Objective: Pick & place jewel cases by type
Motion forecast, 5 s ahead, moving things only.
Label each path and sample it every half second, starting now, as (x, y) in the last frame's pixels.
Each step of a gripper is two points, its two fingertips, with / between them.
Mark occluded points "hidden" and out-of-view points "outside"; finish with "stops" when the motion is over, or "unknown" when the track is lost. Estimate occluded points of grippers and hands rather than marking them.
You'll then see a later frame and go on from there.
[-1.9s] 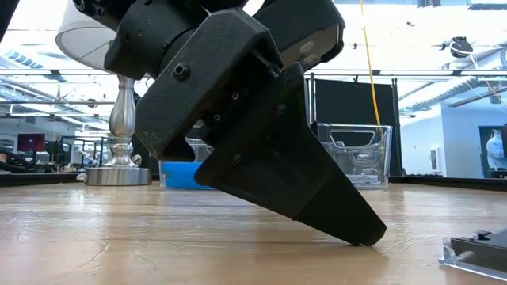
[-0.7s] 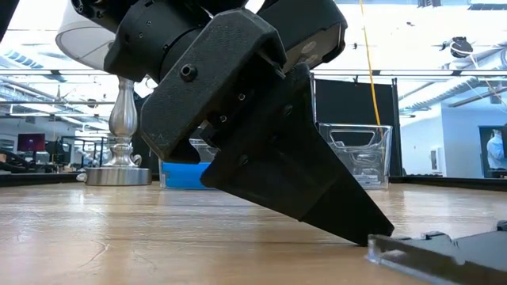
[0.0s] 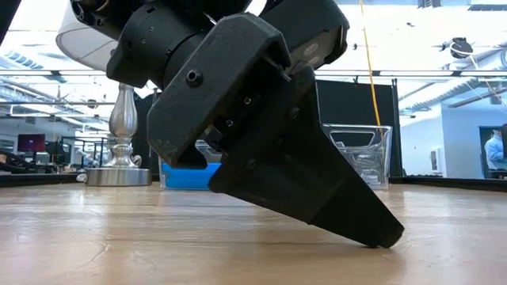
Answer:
clear jewel case with black tray: hidden hidden hidden hidden hidden hidden hidden (479, 20) (475, 58) (472, 128) (466, 108)
left gripper: (396, 239)/(379, 240) (356, 178)/(346, 177) outside (450, 2)/(440, 0) (492, 45)/(486, 44) (505, 90)/(503, 88) outside outside outside outside outside

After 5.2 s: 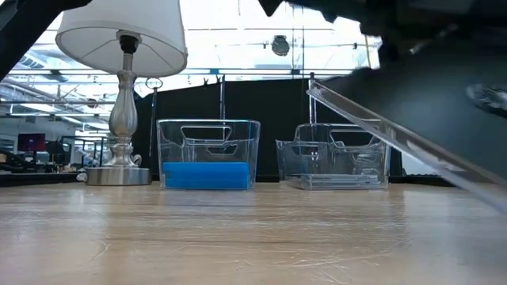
clear jewel case with black tray: (459, 107) (390, 73) hidden hidden hidden hidden hidden hidden hidden hidden hidden

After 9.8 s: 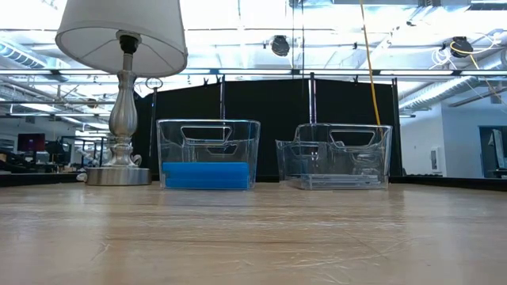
clear jewel case with black tray: hidden hidden hidden hidden hidden hidden hidden (313, 91) (320, 107) (320, 126) (324, 128)
right gripper: outside outside outside outside outside outside outside (325, 81)/(323, 79) (330, 96)/(327, 94) (331, 114)/(329, 112) (335, 117)/(332, 115)

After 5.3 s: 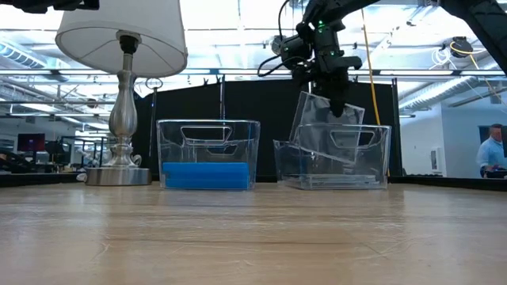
clear jewel case with black tray: (327, 127) (326, 131) (362, 146) (361, 152) (366, 165) (370, 172) stops
clear plastic bin with handles: (334, 158) (331, 157) (367, 156) stops
left gripper: outside outside outside outside outside outside outside (106, 30)/(101, 30) (102, 27)/(97, 27) (99, 39)/(94, 39) (93, 45)/(89, 45)
right gripper: (337, 116)/(334, 114) (337, 119)/(334, 116) (361, 132)/(356, 131) (354, 137)/(329, 136) (350, 129)/(323, 129) (345, 99)/(329, 99) (338, 60)/(333, 60) (330, 33)/(334, 33) (365, 22)/(369, 22) (382, 58)/(387, 58) (399, 46)/(403, 46)

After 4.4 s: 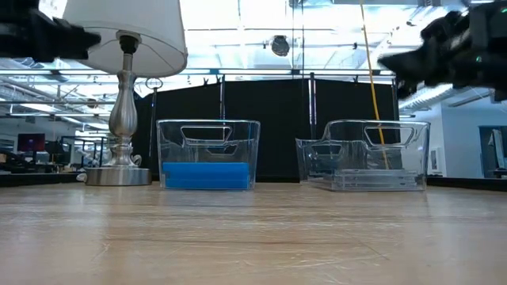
left gripper: (100, 38)/(95, 38) (95, 44)/(90, 44) (89, 49)/(84, 49) (85, 46)/(80, 46) stops
right gripper: (379, 60)/(383, 60) (395, 48)/(400, 48) (409, 43)/(414, 43) (407, 52)/(411, 52) (404, 55)/(409, 55) stops

